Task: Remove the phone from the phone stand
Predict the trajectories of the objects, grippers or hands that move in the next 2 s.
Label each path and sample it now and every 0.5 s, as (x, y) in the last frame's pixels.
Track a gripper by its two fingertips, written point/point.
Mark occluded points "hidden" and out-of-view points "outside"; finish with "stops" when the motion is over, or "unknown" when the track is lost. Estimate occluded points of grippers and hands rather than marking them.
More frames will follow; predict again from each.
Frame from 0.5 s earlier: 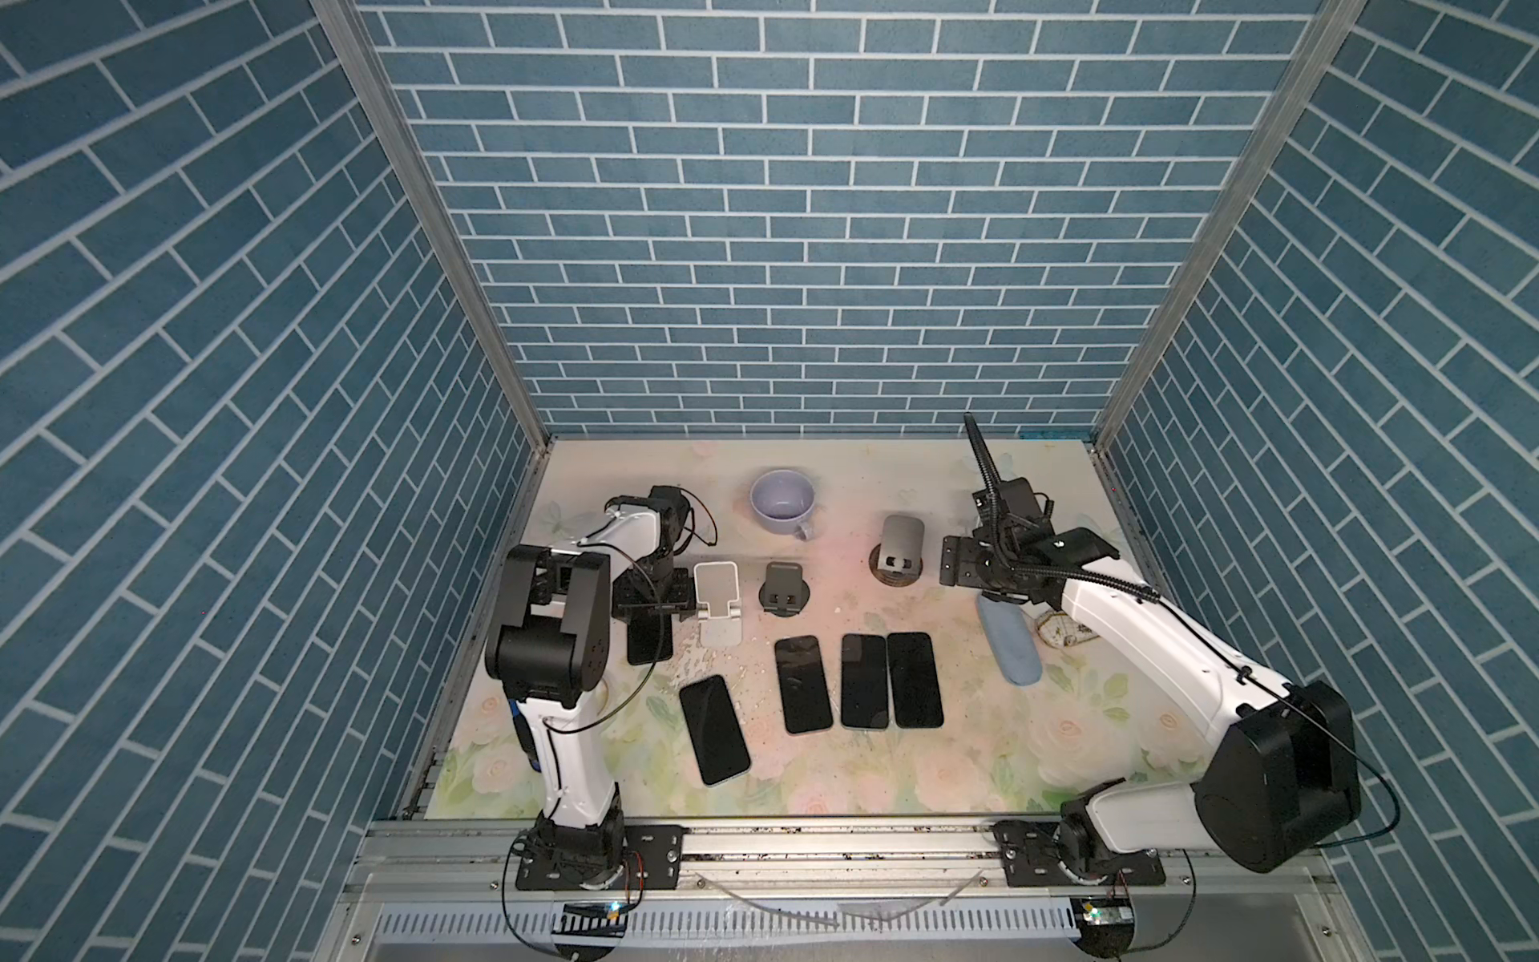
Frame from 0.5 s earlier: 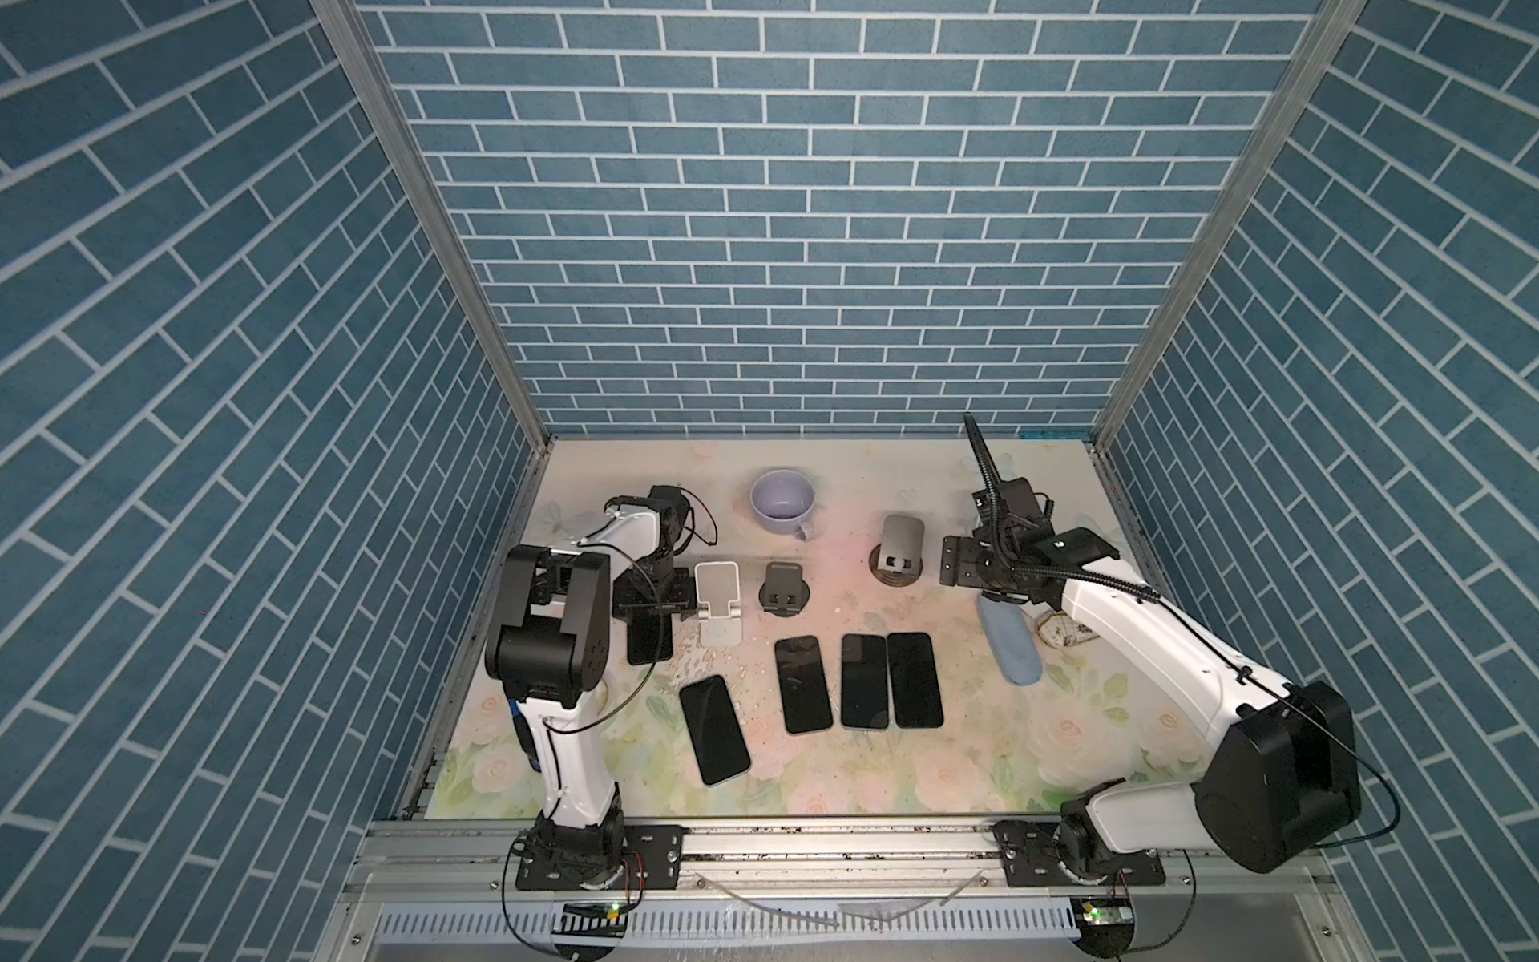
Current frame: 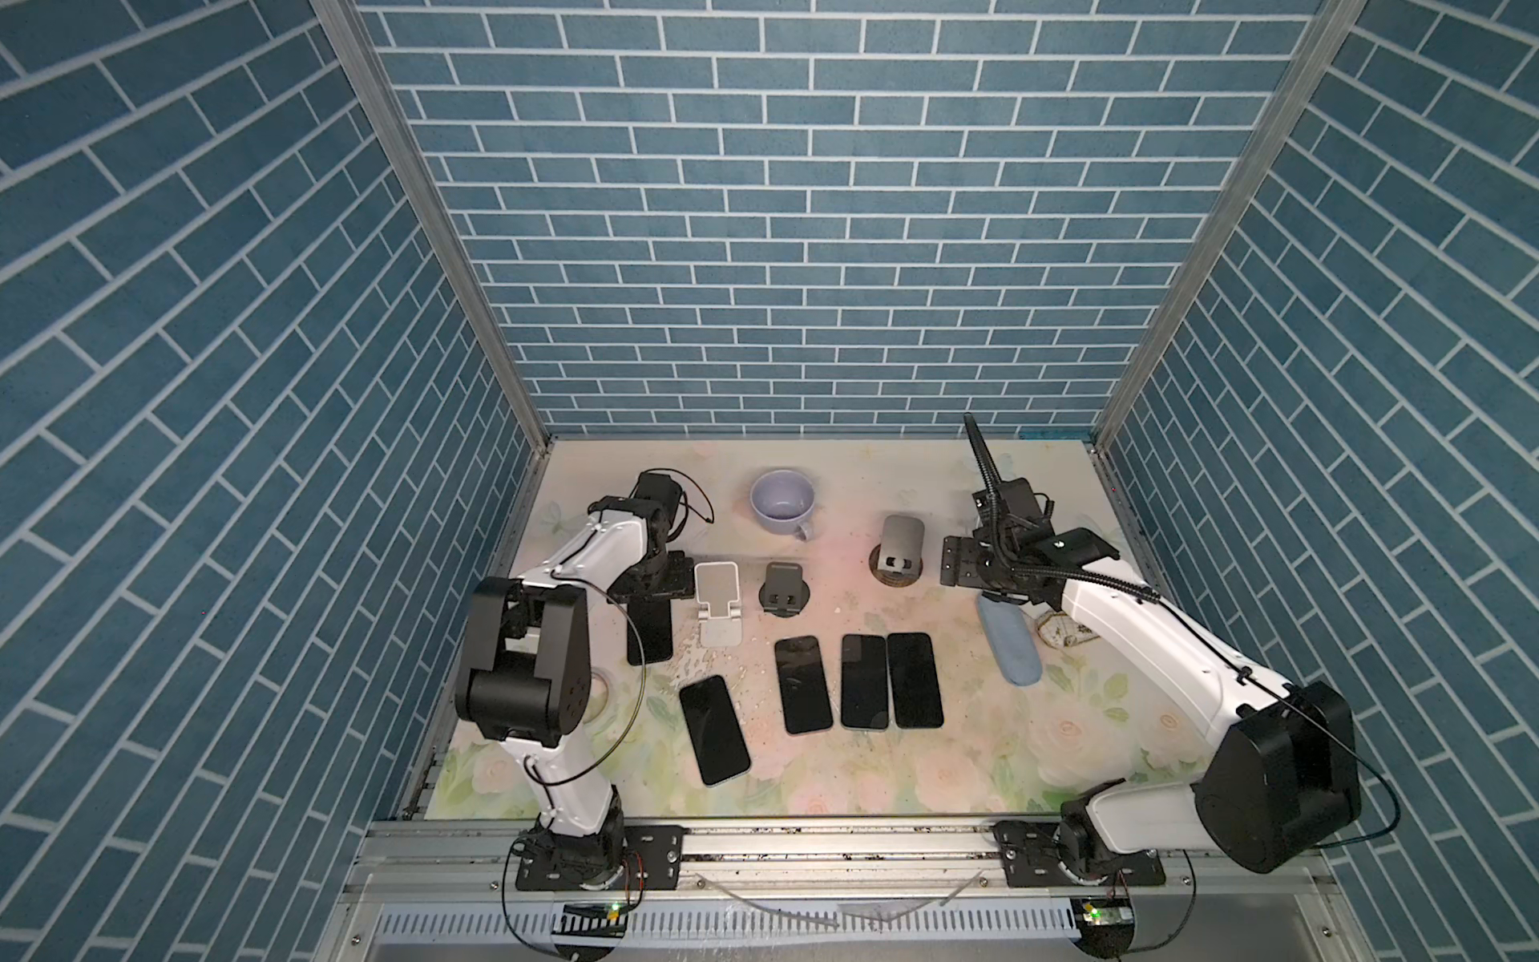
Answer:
robot's left gripper: (630, 599)/(681, 595) (612, 592)/(669, 586) (570, 587)/(638, 571) (548, 603)/(617, 585) (561, 599)/(627, 586)
robot's right gripper: (945, 563)/(1000, 569) (958, 557)/(1020, 559) (1012, 560)/(1075, 561) stops

